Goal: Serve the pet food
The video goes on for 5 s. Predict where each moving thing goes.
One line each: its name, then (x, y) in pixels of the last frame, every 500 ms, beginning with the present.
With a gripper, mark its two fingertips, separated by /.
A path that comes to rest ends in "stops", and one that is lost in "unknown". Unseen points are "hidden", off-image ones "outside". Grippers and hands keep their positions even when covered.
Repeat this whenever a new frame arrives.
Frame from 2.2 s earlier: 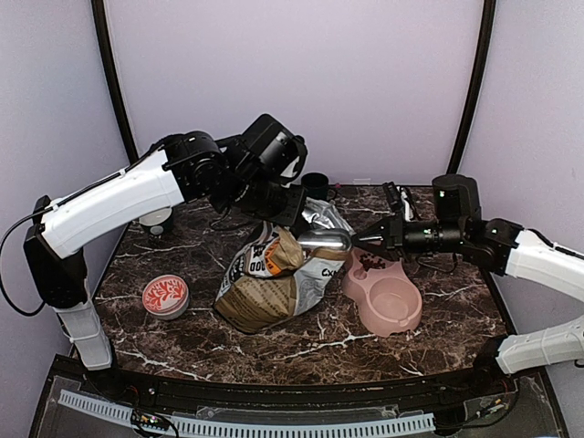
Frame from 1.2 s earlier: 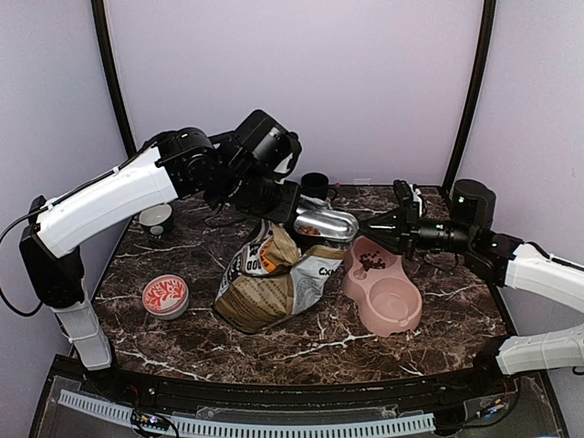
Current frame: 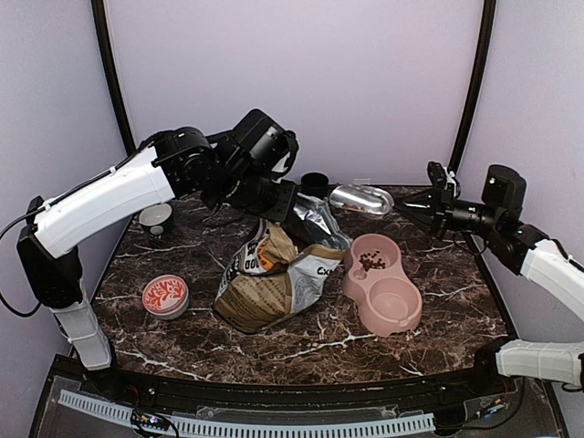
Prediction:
metal scoop: (366, 200) (407, 203) (412, 234) (408, 242) (407, 247) (405, 251) (403, 256) (401, 260) (403, 257) (403, 232) (387, 214)
robot's right gripper: (395, 203)/(395, 206) (431, 207)/(431, 211) (434, 234)/(435, 237) (425, 237)/(427, 240) (424, 241)/(426, 243) (420, 245)/(422, 248) (415, 248)/(418, 250) (411, 256)/(414, 257) (411, 256)/(415, 256) (420, 227)/(423, 228) (418, 207)/(419, 208)

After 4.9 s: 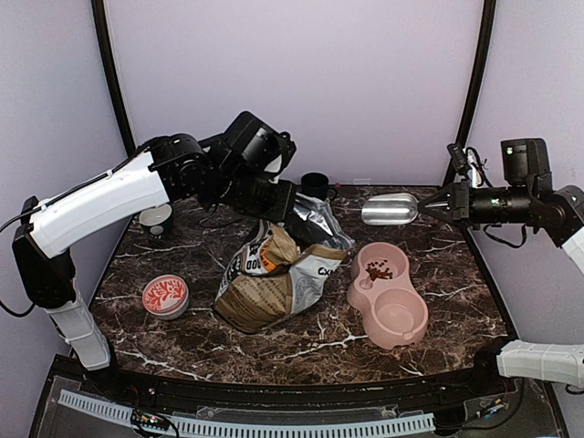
metal scoop: (394, 209) (365, 229) (342, 231) (330, 237) (317, 252) (306, 264) (310, 268) (315, 266) (323, 260) (332, 253) (337, 245)
robot's left gripper: (291, 209)/(292, 209) (296, 211)/(297, 211) (296, 211)/(296, 211) (297, 211)/(297, 211) (298, 212)/(298, 213) (302, 218)/(303, 218) (306, 220)/(306, 220) (305, 219)/(306, 219) (302, 216)/(302, 216) stops
robot's right gripper: (419, 207)/(421, 208) (397, 223)/(398, 223) (370, 223)/(373, 223) (353, 225)/(356, 225) (332, 249)/(335, 248) (318, 264)/(321, 263) (332, 266)/(334, 267) (340, 263)/(342, 264) (350, 259)/(351, 260) (361, 250)/(362, 252) (369, 242)/(369, 244)

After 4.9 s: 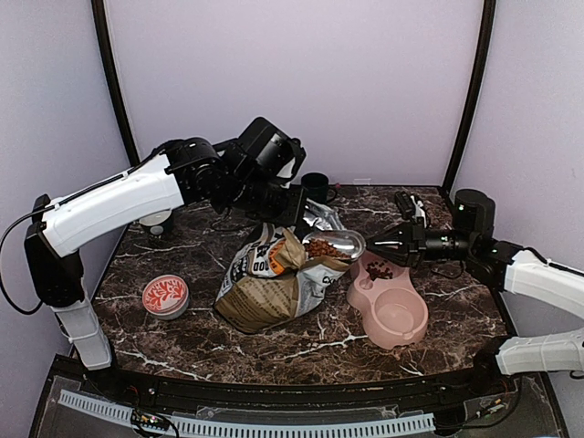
metal scoop: (337, 246) (341, 235) (347, 229) (370, 220) (389, 216) (400, 226) (404, 238) (407, 248) (409, 254) (411, 259) (415, 259)
robot's right gripper: (368, 244)/(368, 246) (374, 234)/(373, 236) (380, 229)/(380, 232) (398, 221)/(398, 224) (417, 217)/(416, 220) (426, 228)/(426, 231) (427, 239)/(428, 242) (430, 250)/(431, 253) (433, 254)/(434, 256) stops

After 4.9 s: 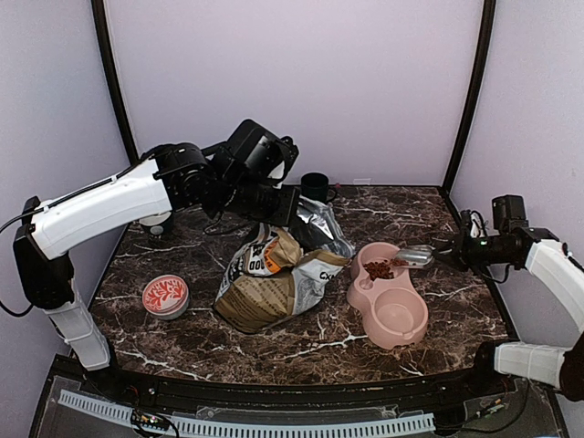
metal scoop: (415, 258) (415, 262) (415, 268) (413, 276) (408, 288) (402, 289) (398, 276) (388, 242) (369, 200) (343, 209) (315, 240)
pink double pet bowl: (388, 297) (388, 297) (388, 297) (388, 297) (388, 297) (384, 290) (380, 280) stops
robot's right gripper: (434, 253)/(436, 255) (431, 257)/(433, 259) (428, 259)/(431, 261) (431, 269)/(434, 271) (427, 282)/(431, 283) (416, 283)/(419, 284) (410, 266)/(413, 267) (410, 232)/(413, 233) (393, 195)/(396, 196) (371, 201)/(373, 202) (334, 232)/(337, 232)

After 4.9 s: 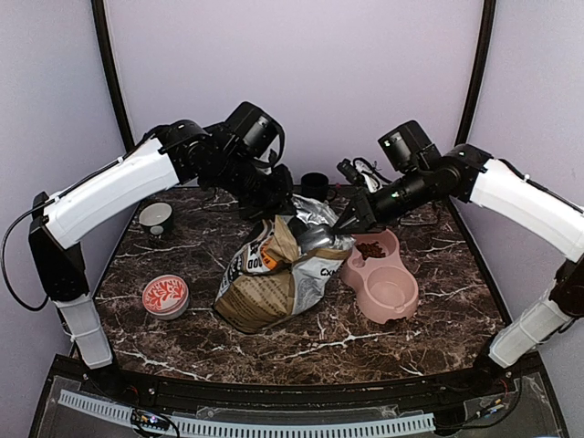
metal scoop: (317, 238) (303, 253) (296, 255) (287, 257) (284, 257) (283, 255) (283, 253) (281, 250) (291, 243) (305, 235) (314, 227)
robot's left gripper: (295, 214)/(295, 214) (298, 218)/(299, 217) (297, 217)/(298, 216) (296, 217)/(296, 217) (293, 218)/(294, 218) (296, 222)/(296, 222) (294, 222)/(295, 222) (290, 218)/(291, 218) (284, 214)/(284, 214) (281, 212)/(281, 211) (279, 209)/(279, 209)
robot's right gripper: (337, 230)/(339, 230) (325, 246)/(328, 246) (317, 246)/(320, 245) (302, 253)/(305, 252) (296, 257)/(298, 257) (294, 260)/(296, 260) (297, 258)/(299, 259) (303, 249)/(305, 251) (312, 238)/(314, 240) (331, 229)/(332, 231) (342, 222)/(343, 225)

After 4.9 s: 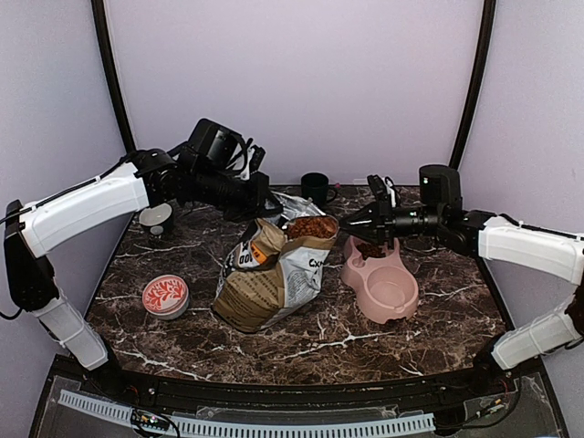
metal scoop: (314, 228) (318, 221) (318, 226) (317, 227) (317, 225) (321, 212) (334, 199) (358, 188) (382, 199) (401, 219) (411, 238)
robot's right gripper: (341, 223)/(342, 226) (347, 212)/(349, 214) (347, 217)/(349, 219) (344, 221)/(345, 224) (347, 223)/(348, 226) (352, 209)/(353, 212) (363, 200)/(363, 204) (387, 188)/(387, 191) (413, 196)/(413, 199) (426, 222)/(426, 226) (436, 241)/(436, 244)

